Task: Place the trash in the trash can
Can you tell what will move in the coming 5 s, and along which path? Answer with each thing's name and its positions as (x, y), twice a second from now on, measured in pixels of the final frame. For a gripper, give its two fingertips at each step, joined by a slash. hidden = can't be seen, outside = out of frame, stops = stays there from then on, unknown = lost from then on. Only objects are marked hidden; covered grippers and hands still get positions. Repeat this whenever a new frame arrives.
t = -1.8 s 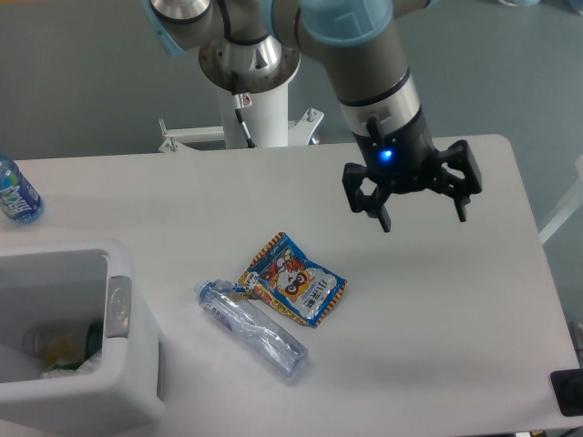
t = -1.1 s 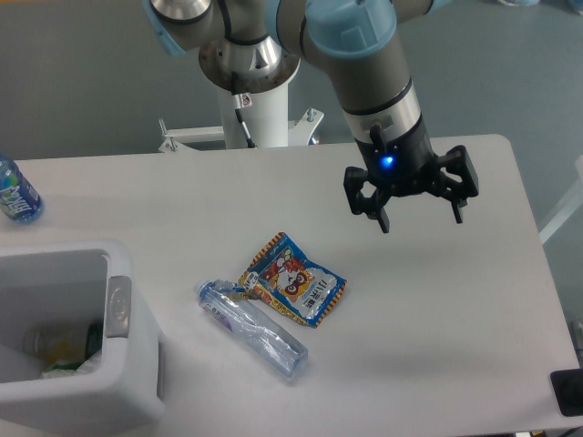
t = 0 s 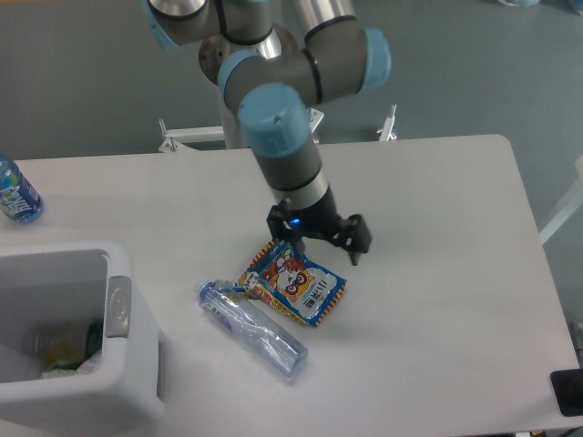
colorful snack wrapper: (292, 280) (292, 280) (292, 280) (292, 280) (292, 280) (292, 280) (293, 281) (295, 283) (298, 275) (301, 275) (276, 278)
gripper: (358, 259)/(307, 252) (302, 273)/(263, 252) (282, 274)/(245, 252) (281, 276)/(245, 254) (280, 276)/(245, 254) (280, 278)/(246, 256) (277, 274)/(258, 262) (271, 270)/(266, 267) (280, 255)/(277, 253) (290, 237)/(285, 235) (280, 234)/(273, 233)

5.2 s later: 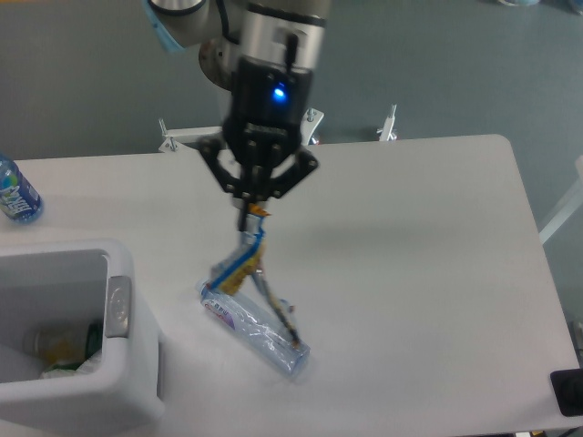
colorful snack wrapper: (255, 275) (104, 263) (18, 268) (24, 302) (42, 324) (52, 335) (61, 343) (68, 349) stops
gripper: (255, 228)/(247, 227) (96, 205)/(87, 203) outside (16, 244)/(7, 242) (31, 278)/(17, 275) (53, 303)/(24, 297) (147, 309)/(64, 298) (339, 288)/(276, 306) (399, 287)/(345, 316) (386, 325)/(337, 351) (356, 345)/(309, 368)

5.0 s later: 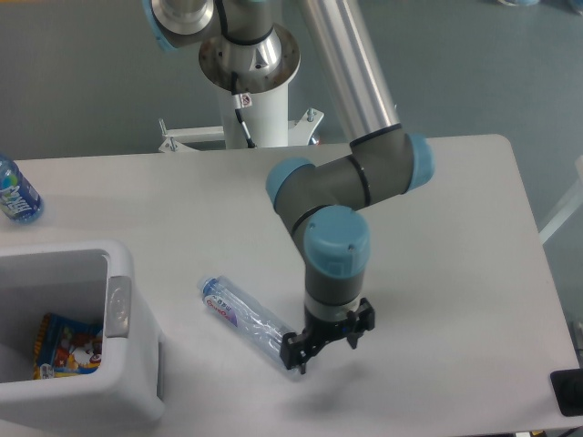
clear plastic bottle: (257, 326) (257, 326) (257, 326) (257, 326) (260, 317) (261, 314) (265, 314) (298, 317) (312, 320) (226, 303) (109, 294)
gripper: (356, 345)/(309, 368) (326, 344)/(283, 369) (322, 335)/(281, 362) (315, 338)/(277, 364) (305, 343)/(275, 362) (304, 344)/(277, 361) (305, 344)/(279, 360) (354, 348)/(322, 366) (377, 344)/(336, 364) (304, 326)/(247, 341) (154, 319)/(85, 325)

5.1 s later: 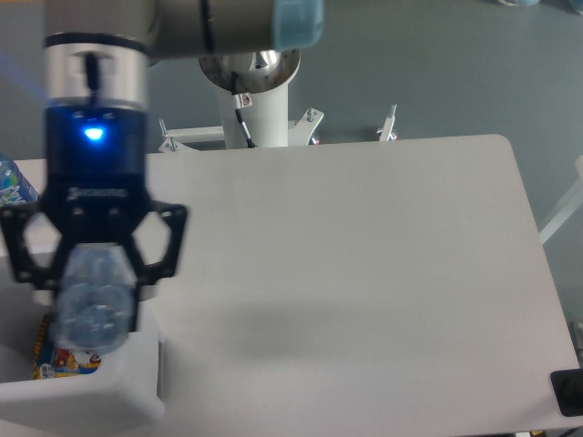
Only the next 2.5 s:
clear plastic bottle: (94, 293) (44, 314) (47, 333) (46, 334) (36, 329) (36, 328)
gripper: (139, 321)/(70, 326) (82, 345)/(14, 347) (91, 367)/(25, 370) (109, 364)/(8, 367) (239, 346)/(152, 364) (352, 273)/(281, 275)

